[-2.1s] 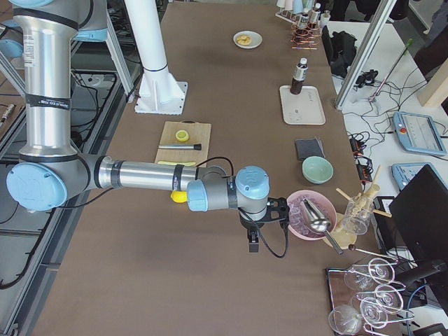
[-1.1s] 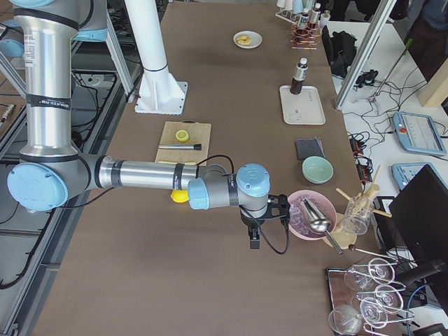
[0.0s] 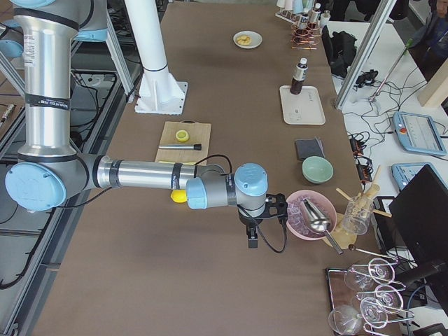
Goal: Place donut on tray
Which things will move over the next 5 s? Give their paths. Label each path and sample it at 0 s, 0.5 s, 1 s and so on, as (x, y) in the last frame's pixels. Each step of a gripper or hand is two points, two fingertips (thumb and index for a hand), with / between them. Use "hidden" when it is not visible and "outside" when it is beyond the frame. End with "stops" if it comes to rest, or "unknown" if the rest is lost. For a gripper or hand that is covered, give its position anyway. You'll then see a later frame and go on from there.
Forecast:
robot's left gripper: outside outside outside (251, 8)/(248, 13) (248, 24)/(245, 28) (248, 29)/(245, 33) (249, 32)/(248, 35) stops
robot's right gripper: (250, 219)/(252, 243) (250, 216)/(252, 240) (250, 213)/(252, 237) (248, 211)/(253, 235) (247, 202)/(252, 226) stops

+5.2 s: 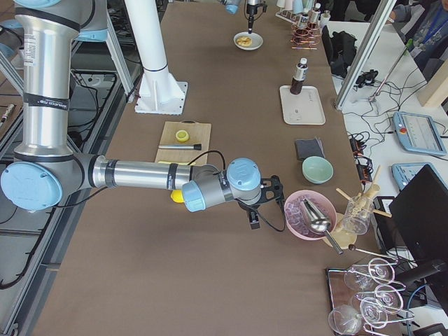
white plate: (249, 41) (258, 45) (267, 48) (262, 58) (254, 70) (254, 74) (254, 76) (254, 79) stops
yellow donut: (244, 41) (254, 44) (263, 47) (260, 57) (253, 70) hidden hidden hidden hidden hidden hidden
hand on the left: (391, 17)/(389, 20) (397, 29)/(394, 34) (404, 42)/(400, 48) stops
hand on the right: outside outside (419, 58)/(414, 60) outside outside outside outside (419, 56)/(414, 58) (414, 53)/(410, 56) (409, 50)/(404, 54) (408, 50)/(404, 54)
robot's left gripper: (248, 35)/(248, 36) (258, 35)/(258, 35) (261, 44)/(261, 44) (257, 56)/(257, 56) (250, 65)/(250, 65) (246, 69)/(247, 69) (246, 68)/(246, 69) stops
robot's right gripper: (250, 198)/(255, 221) (266, 176)/(270, 198) (280, 141)/(281, 161) (278, 108)/(278, 127) (271, 90)/(271, 107) (259, 79)/(259, 94) (252, 82)/(251, 95) (251, 85)/(250, 95) (249, 90)/(249, 90) stops

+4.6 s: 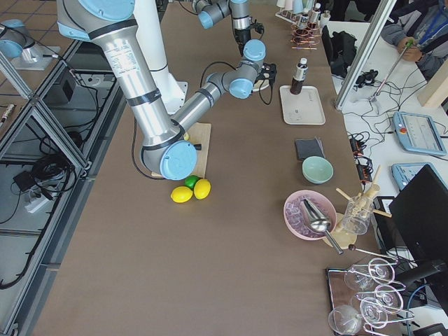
white plate: (254, 81) (256, 82) (257, 83) (259, 84) (273, 89) (288, 94) (302, 99) (304, 100) (305, 102) (305, 105) (306, 107)
robot's left gripper: (245, 68)/(245, 68) (243, 66)/(246, 69) (243, 61)/(248, 66) (246, 55)/(252, 59) (246, 50)/(252, 53) (245, 46)/(250, 49) (244, 45)/(250, 48) (245, 46)/(251, 50) (246, 46)/(251, 50) (246, 46)/(252, 49) (249, 41)/(254, 45)
robot's right gripper: (249, 90)/(249, 90) (249, 89)/(249, 90) (254, 91)/(253, 92) (260, 100)/(260, 100) (284, 105)/(284, 105) (294, 109)/(294, 109) (294, 108)/(294, 108) (294, 108)/(294, 109) (297, 110)/(297, 110) (298, 106)/(294, 111) (304, 94)/(299, 107)

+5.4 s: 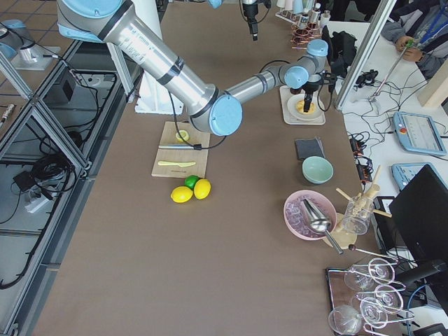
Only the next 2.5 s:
robot's left gripper: (254, 31)/(256, 38) (264, 11)/(261, 20) (257, 1)/(254, 9) (247, 2)/(244, 9) stops
robot's right gripper: (308, 105)/(308, 119) (310, 143)/(313, 160) (296, 179)/(303, 199) (272, 204)/(279, 228) (266, 213)/(270, 238) (267, 212)/(272, 237)

